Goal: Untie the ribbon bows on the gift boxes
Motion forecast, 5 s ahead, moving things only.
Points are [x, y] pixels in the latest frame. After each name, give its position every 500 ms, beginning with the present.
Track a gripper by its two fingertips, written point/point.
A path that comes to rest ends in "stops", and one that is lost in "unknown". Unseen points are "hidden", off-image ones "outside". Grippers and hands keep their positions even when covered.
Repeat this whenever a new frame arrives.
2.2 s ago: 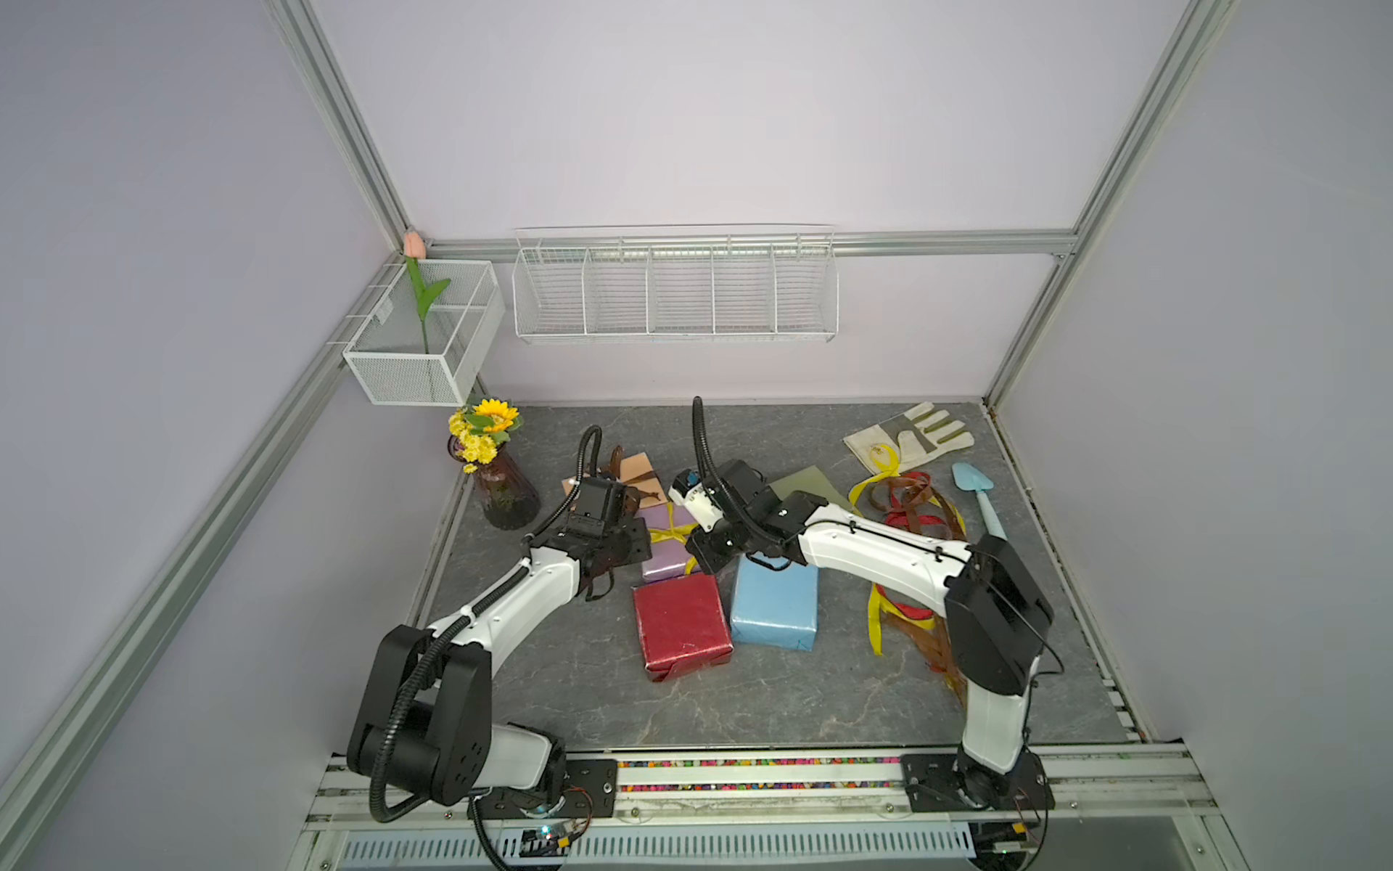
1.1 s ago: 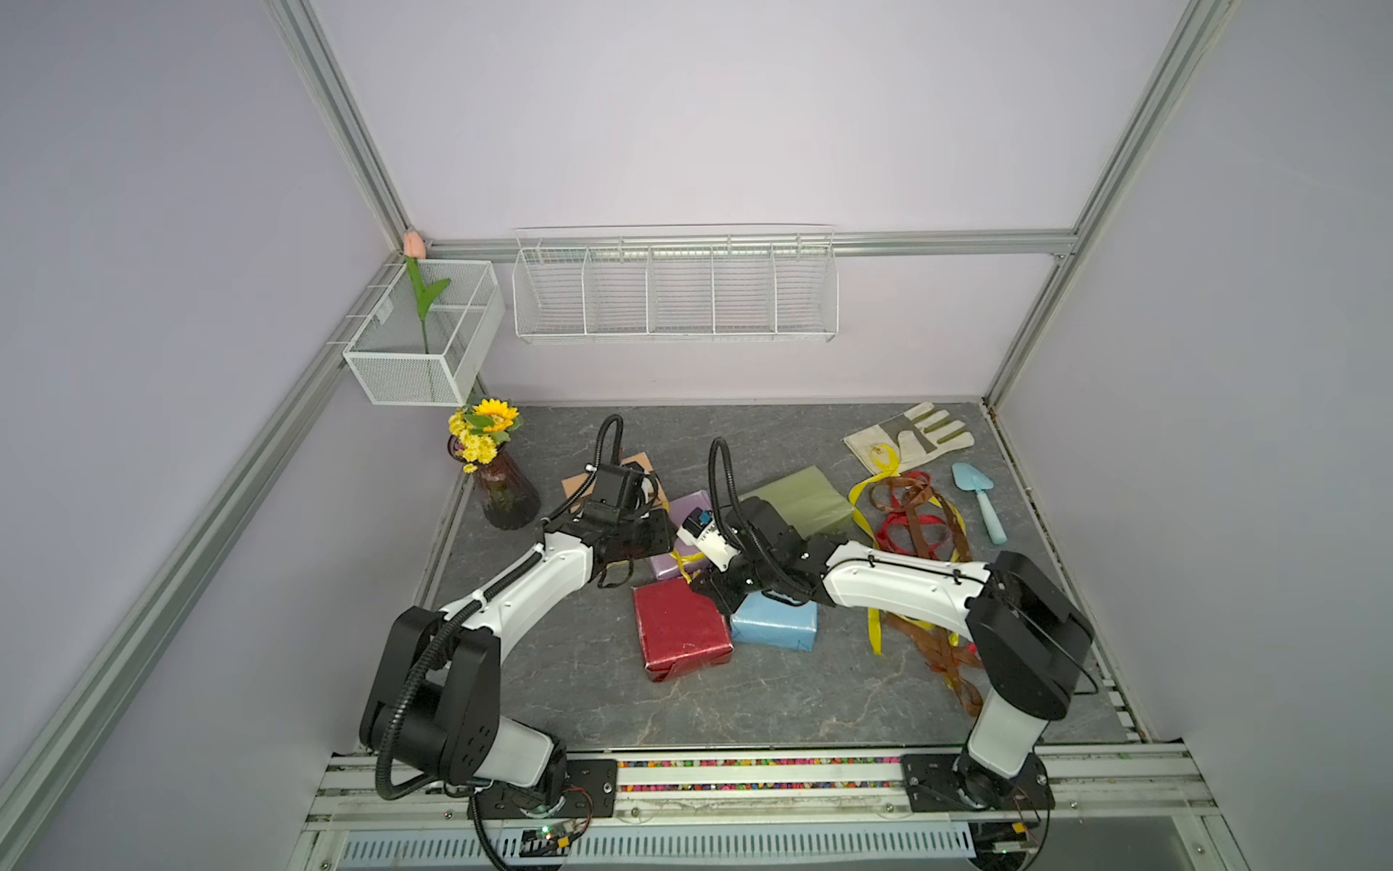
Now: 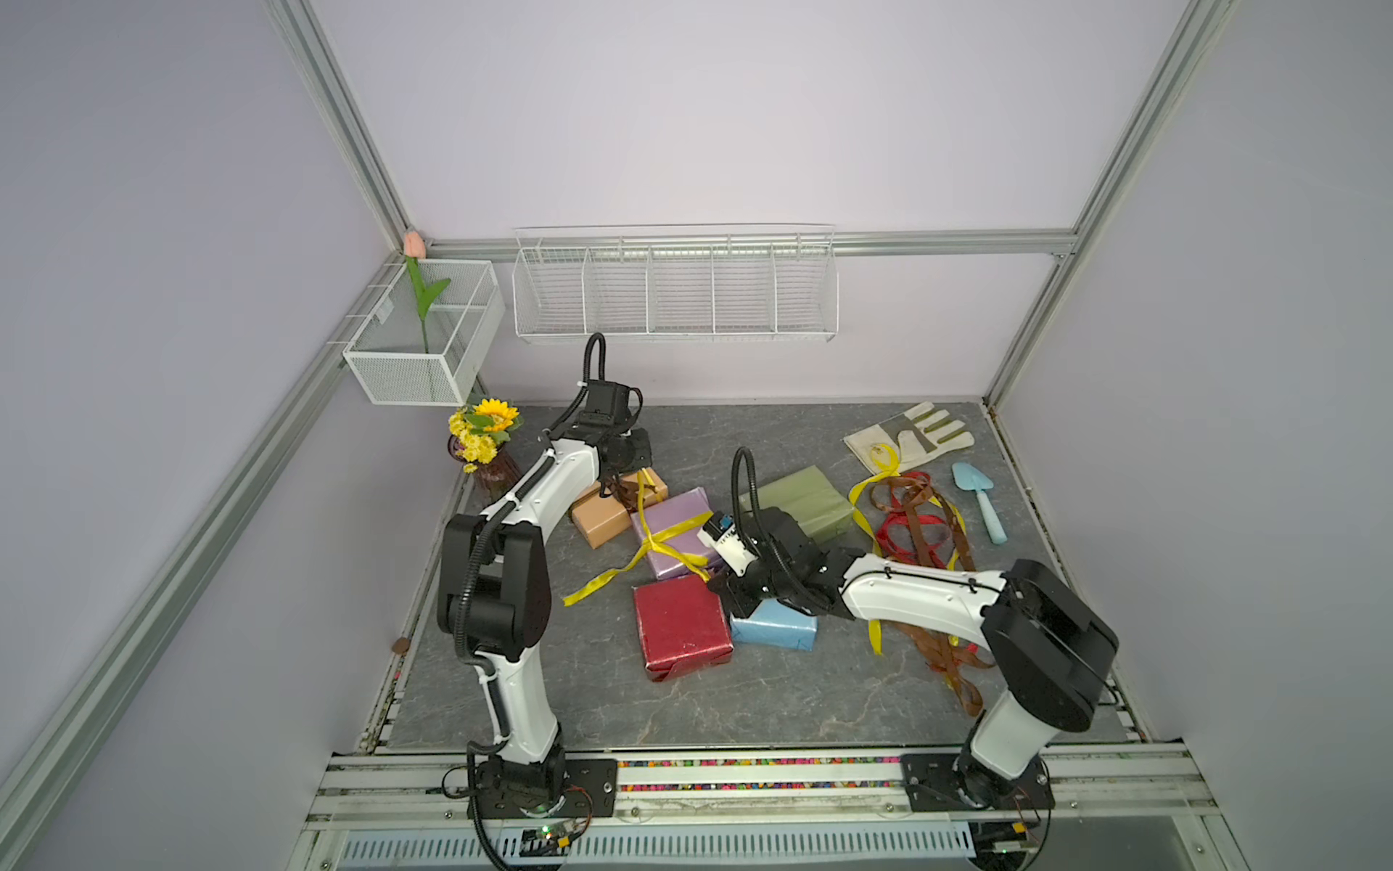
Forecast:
robot's left gripper: [638, 455]/[638, 455] [639, 453]/[662, 450] [631, 503]/[659, 499] [634, 519]/[660, 517] [636, 528]/[662, 525] [647, 521]/[671, 519] [649, 521]/[673, 518] [638, 522]/[663, 519] [631, 550]/[655, 546] [631, 543]/[655, 539] [638, 540]/[661, 535]
robot's right gripper: [709, 586]/[710, 585] [708, 587]/[718, 576] [684, 549]/[699, 532] [688, 521]/[703, 506] [701, 522]/[718, 508] [707, 540]/[723, 528] [719, 549]/[733, 532] [697, 532]/[710, 514] [689, 522]/[700, 505] [687, 521]/[696, 506] [682, 527]/[691, 512]

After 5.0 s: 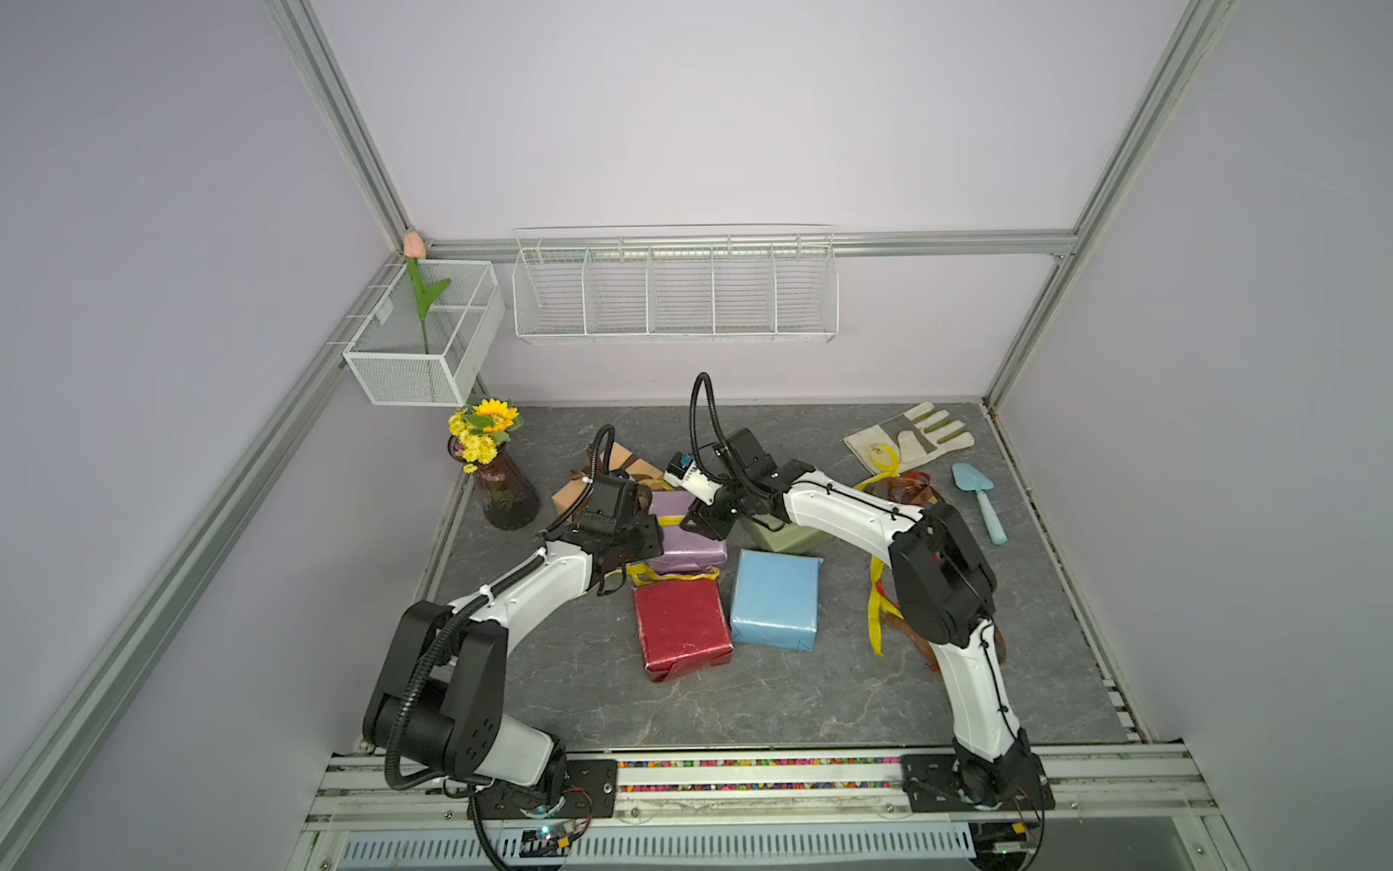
yellow ribbon: [651, 560] [651, 560] [653, 560] [668, 544] [681, 518] [712, 466] [797, 424] [811, 466] [760, 544] stops
robot's right gripper: [682, 527]/[691, 512] [689, 519]/[692, 513] [688, 522]/[689, 521] [690, 486]/[691, 485] [696, 445]/[696, 444] [755, 359]/[756, 357] [898, 288]/[900, 286] [1056, 247]/[1060, 245] [930, 351]/[942, 345] [770, 517]/[790, 501] [739, 549]/[757, 533]

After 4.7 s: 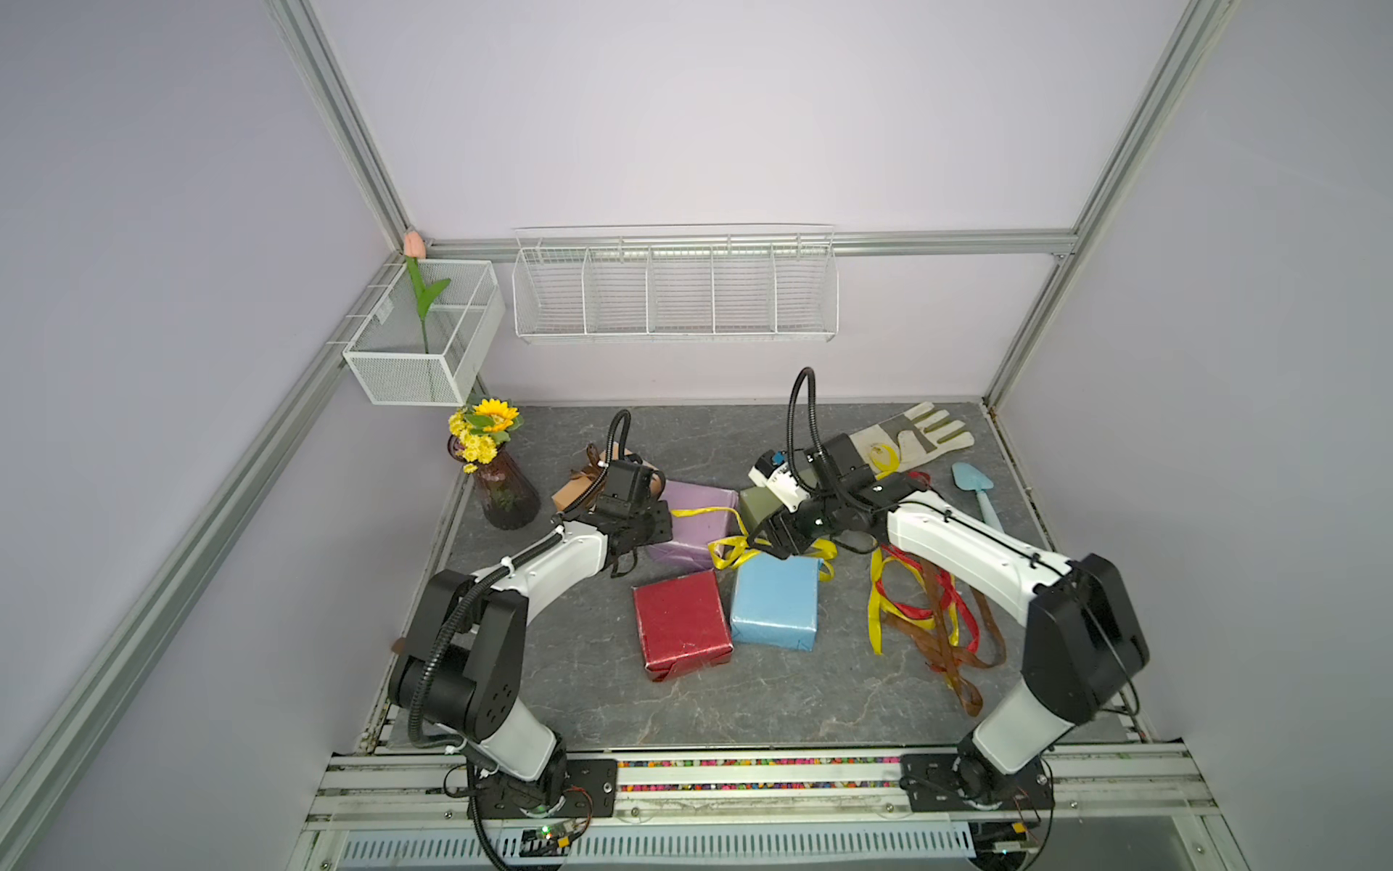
yellow ribbon: [760, 544] [760, 544] [760, 543] [797, 489] [868, 471] [943, 501] [897, 553] [893, 569] stops
robot's right gripper: [749, 542]/[769, 526] [735, 545]/[752, 528] [734, 550]/[743, 540] [793, 452]/[794, 451] [1039, 277]/[1041, 276] [1102, 270]/[1106, 269] [980, 417]/[982, 417] [913, 492]/[951, 496] [801, 513]/[826, 498] [748, 565]/[762, 550] [751, 559]/[754, 555]

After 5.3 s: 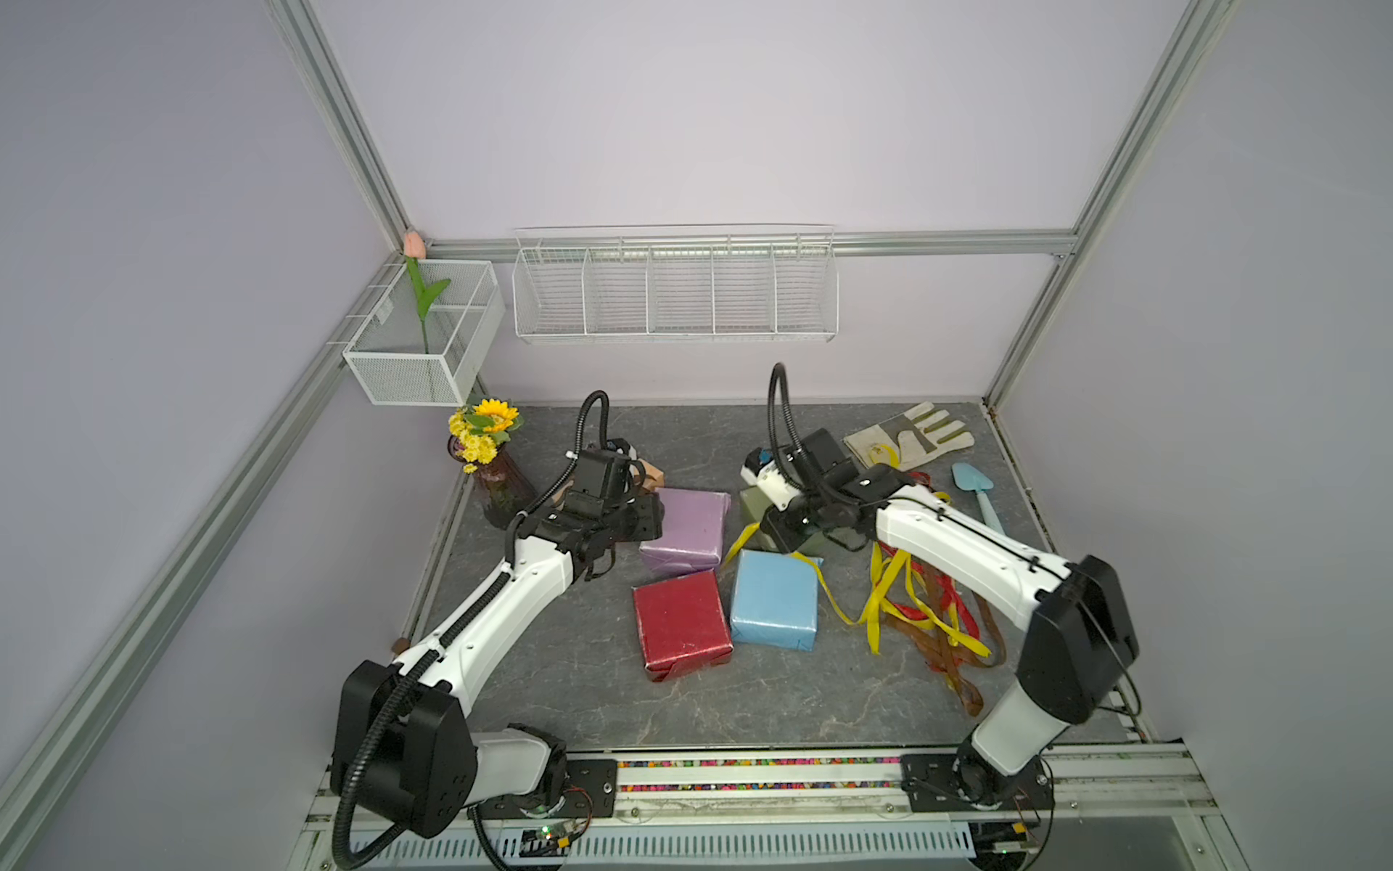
yellow ribbon: [884, 577] [901, 543] [908, 566] stops
robot's left gripper: [630, 512]/[662, 510] [628, 513]/[660, 511] [615, 508]/[648, 504] [590, 497]/[623, 490] [574, 484]/[603, 477] [568, 473]/[594, 465] [566, 478]/[588, 472] [573, 480]/[591, 474] [583, 478]/[584, 478] [583, 470]/[583, 470] [607, 471]/[607, 470]
robot's right gripper: [763, 527]/[764, 526] [909, 412]/[911, 412] [931, 483]/[945, 484] [901, 487]/[946, 487] [832, 506]/[870, 495] [796, 523]/[830, 510] [788, 532]/[821, 518] [784, 538]/[817, 523] [780, 542]/[813, 527] [773, 548]/[805, 532] [763, 548]/[794, 532]

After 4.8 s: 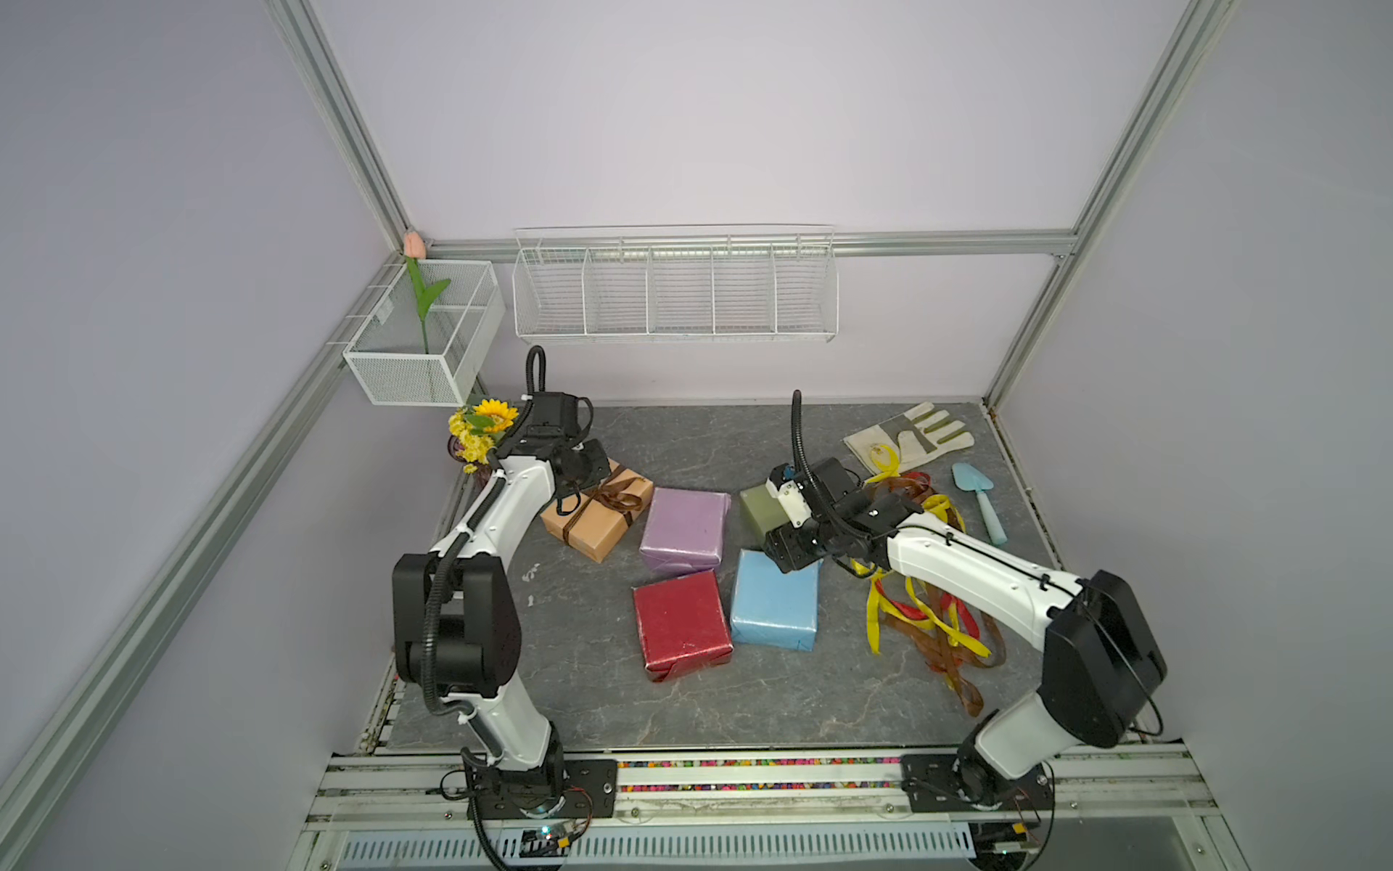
tan gift box: [599, 510] [616, 510] [616, 544] [617, 552] [614, 553] stops
brown ribbon: [607, 499] [625, 501] [625, 532] [621, 539] [613, 541] [606, 538] [599, 535] [593, 531] [598, 538] stops
robot's left gripper: [596, 473]/[596, 472] [631, 477]/[631, 476] [626, 519]/[626, 519] [603, 532]/[603, 531] [597, 542]/[598, 542] [589, 525]/[590, 524] [559, 476]/[559, 476] [519, 463]/[520, 462] [547, 483]/[548, 483] [535, 500]/[550, 492] [532, 538]/[559, 522]
robot's right gripper: [766, 550]/[798, 533] [749, 549]/[777, 534] [679, 533]/[701, 520] [621, 566]/[638, 553] [606, 565]/[625, 550] stops

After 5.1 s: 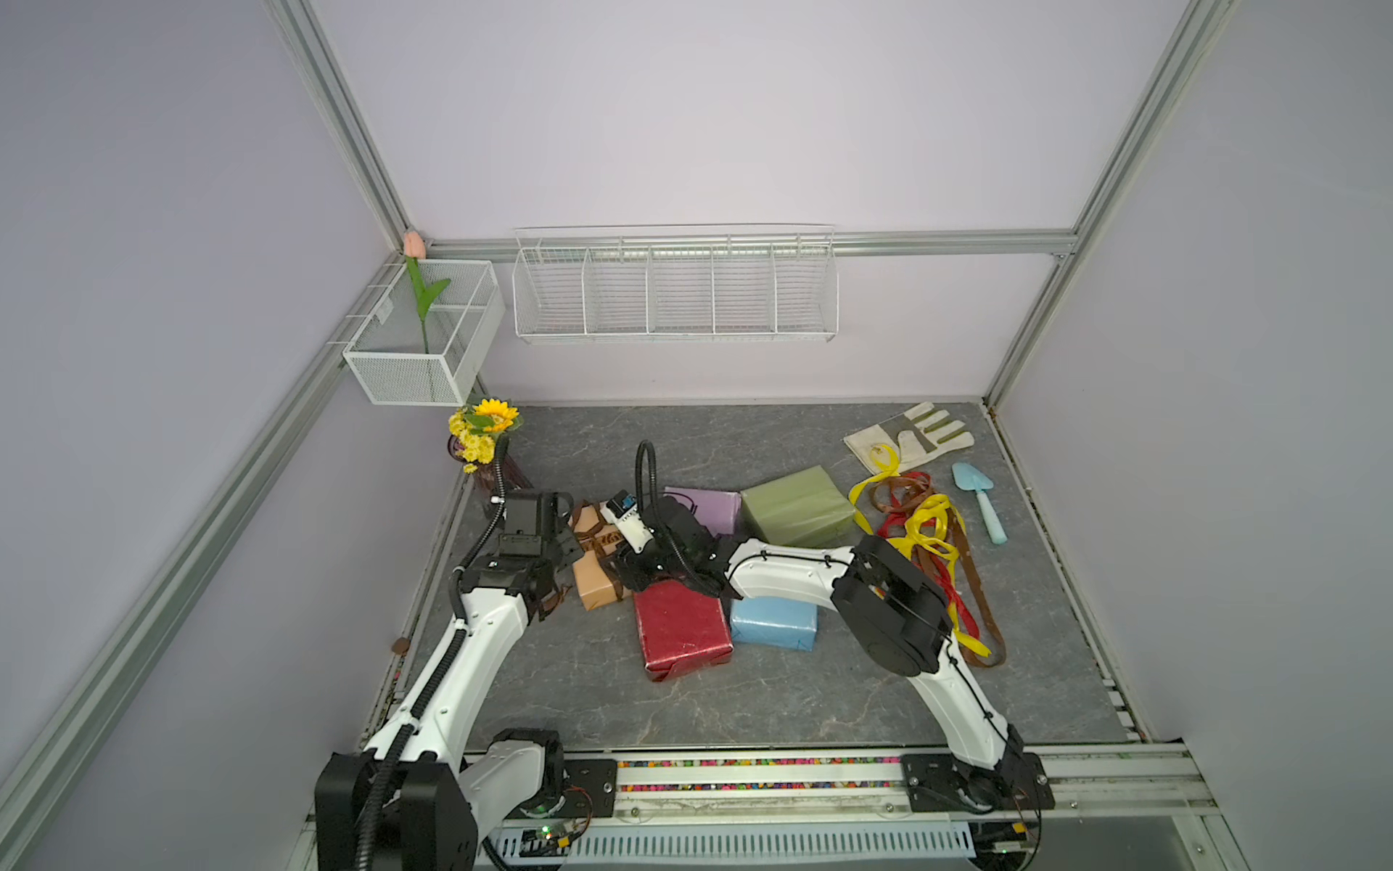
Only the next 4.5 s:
robot's left gripper: [540, 550]/[564, 536] [559, 564]/[574, 554] [568, 568]/[577, 562] stops
robot's right gripper: [601, 563]/[617, 548] [597, 564]/[613, 549] [589, 558]/[603, 544] [599, 555]/[601, 552] [619, 547]/[620, 546] [657, 603]/[660, 598] [618, 550]/[631, 535] [609, 554]/[622, 541] stops

